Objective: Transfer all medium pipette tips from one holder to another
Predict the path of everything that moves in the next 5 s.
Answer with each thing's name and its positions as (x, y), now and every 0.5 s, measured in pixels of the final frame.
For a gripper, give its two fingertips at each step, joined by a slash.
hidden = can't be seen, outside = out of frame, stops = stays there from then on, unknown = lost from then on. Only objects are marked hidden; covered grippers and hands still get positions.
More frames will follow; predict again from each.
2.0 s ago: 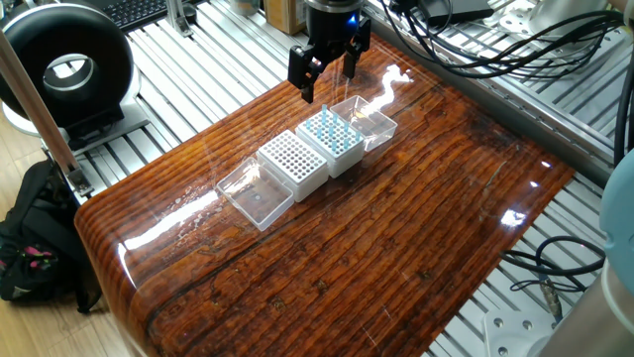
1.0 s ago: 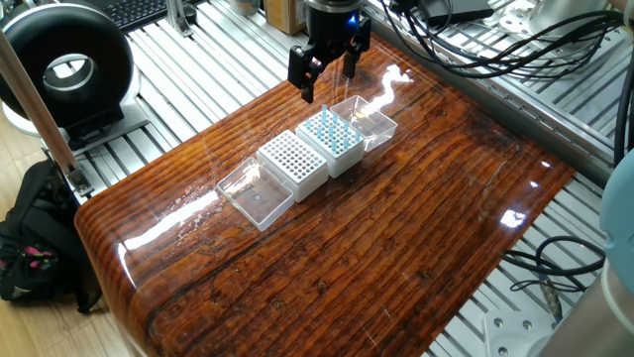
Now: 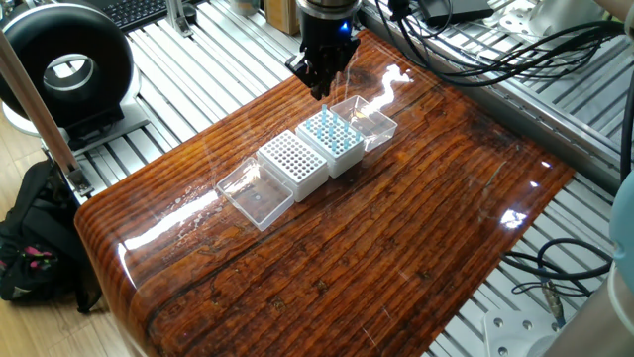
gripper: (317, 97)/(317, 97) (316, 99)/(317, 99) (315, 101)/(315, 101) (315, 105)/(316, 105) (326, 109)/(327, 108) (325, 107)/(331, 103) (314, 117)/(332, 103) (313, 126)/(329, 113) (314, 135)/(328, 123) (320, 141)/(331, 130) (321, 144)/(331, 134)

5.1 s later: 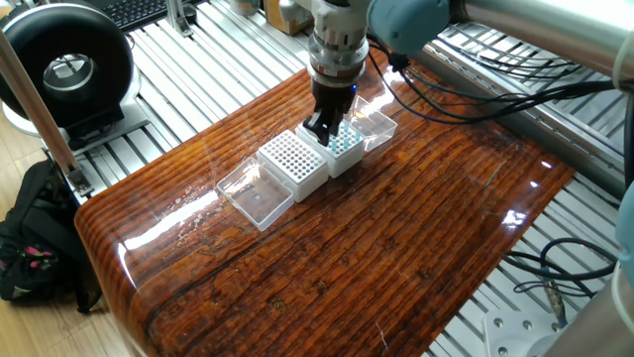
blue pipette tip: (334, 148) (334, 148) (334, 148) (334, 148) (334, 148) (334, 148) (335, 146) (336, 143) (334, 137) (329, 138) (318, 141)
gripper: (321, 145)/(331, 135) (323, 148)/(332, 138) (326, 150)/(333, 141) (329, 150)/(336, 142) (332, 149)/(334, 146) (333, 148)/(334, 147) (334, 144)/(334, 144) (334, 138)/(334, 137) (333, 129)/(333, 129) (324, 121)/(325, 121) (316, 131)/(316, 131)

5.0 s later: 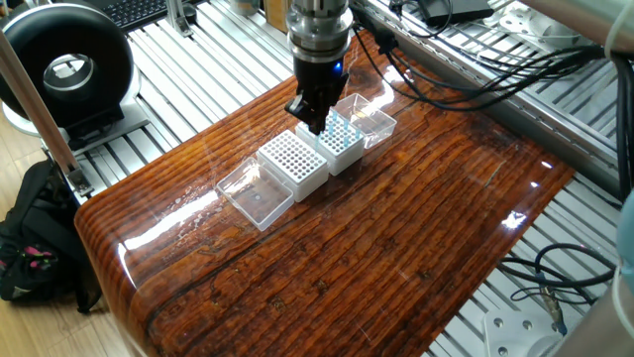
blue pipette tip: (318, 141) (318, 142) (317, 148) (319, 149) (321, 152) (321, 152) (321, 153) (321, 154) (320, 160) stops
gripper: (316, 132)/(316, 132) (316, 137)/(316, 137) (319, 139)/(319, 139) (320, 141)/(320, 140) (320, 142)/(321, 141) (318, 144)/(324, 139) (317, 144)/(323, 139) (315, 146)/(324, 138) (314, 141)/(323, 133) (307, 121)/(316, 113) (307, 123)/(316, 115)

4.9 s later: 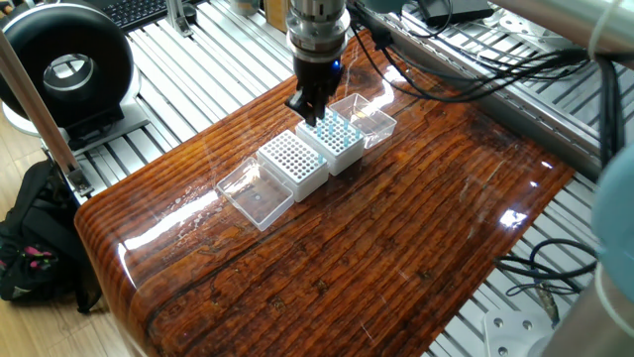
blue pipette tip: (319, 135) (319, 135) (319, 135) (319, 135) (319, 135) (319, 135) (319, 135) (319, 135) (313, 121) (302, 133) (297, 149)
gripper: (309, 125)/(318, 117) (306, 121)/(315, 113) (309, 127)/(318, 118) (312, 133)/(321, 125) (315, 136)/(323, 128) (317, 137)/(323, 130) (317, 136)/(321, 132) (316, 134)/(321, 129) (316, 125)/(321, 121) (312, 112)/(317, 108) (299, 123)/(304, 120)

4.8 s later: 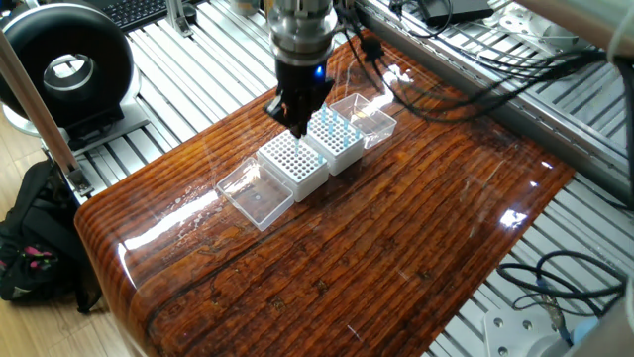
blue pipette tip: (297, 144) (296, 158) (296, 164) (299, 167) (300, 169) (300, 173) stops
gripper: (295, 135)/(300, 133) (293, 153)/(297, 151) (298, 157)/(301, 155) (300, 159)/(303, 157) (297, 161)/(303, 157) (292, 164)/(304, 157) (292, 155)/(303, 147) (297, 124)/(307, 117) (299, 113)/(307, 105) (297, 115)/(305, 107) (298, 122)/(305, 114)

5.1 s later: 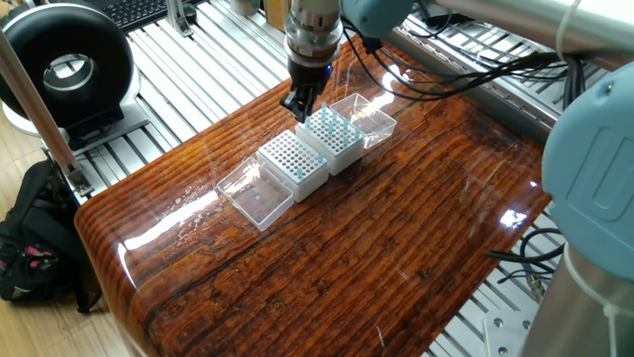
blue pipette tip: (308, 127) (308, 127) (308, 127) (308, 127) (308, 127) (308, 127) (308, 127) (298, 136) (297, 144) (300, 151) (301, 153)
gripper: (298, 122)/(306, 115) (301, 126)/(308, 119) (304, 126)/(309, 122) (305, 126)/(309, 122) (307, 120)/(311, 116) (308, 111)/(312, 107) (299, 106)/(304, 102) (292, 124)/(296, 122) (294, 139)/(298, 136) (298, 144)/(302, 141) (299, 145)/(303, 142)

